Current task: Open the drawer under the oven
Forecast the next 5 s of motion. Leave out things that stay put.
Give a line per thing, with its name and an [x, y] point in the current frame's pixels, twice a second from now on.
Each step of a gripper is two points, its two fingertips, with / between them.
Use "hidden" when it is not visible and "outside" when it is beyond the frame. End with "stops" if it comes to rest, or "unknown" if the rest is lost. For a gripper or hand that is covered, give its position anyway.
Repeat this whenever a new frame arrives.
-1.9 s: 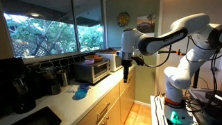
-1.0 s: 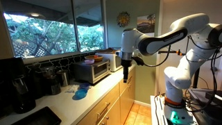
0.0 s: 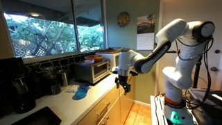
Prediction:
gripper: [118, 88]/[125, 94] [115, 92]/[123, 98] [115, 92]/[123, 98] [114, 99]/[123, 104] [111, 100]/[119, 105] [108, 102]/[116, 107] [106, 104]/[113, 109] [105, 104]/[113, 109] [106, 103]/[113, 108] [106, 106]/[113, 112] [105, 108]/[112, 114]

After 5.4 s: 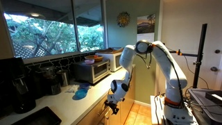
wooden drawer with metal handle: [101, 108] [101, 108] [101, 108] [101, 108] [102, 108] [105, 109] [108, 110] [109, 110] [110, 111] stops
gripper: [105, 107]/[111, 114] [104, 108]/[111, 114] [104, 109]/[111, 115] [105, 109]/[112, 115] [107, 110]/[114, 115] [110, 111]/[117, 117] [118, 115]/[126, 120] [123, 117]/[132, 122] [122, 118]/[131, 124] [123, 123]/outside [123, 113]/[133, 121]

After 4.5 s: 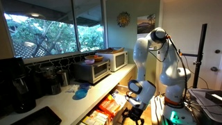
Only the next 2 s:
gripper: [123, 123]/outside [123, 113]/[133, 120] [122, 107]/[131, 114] [117, 99]/[123, 106] [116, 95]/[119, 101]

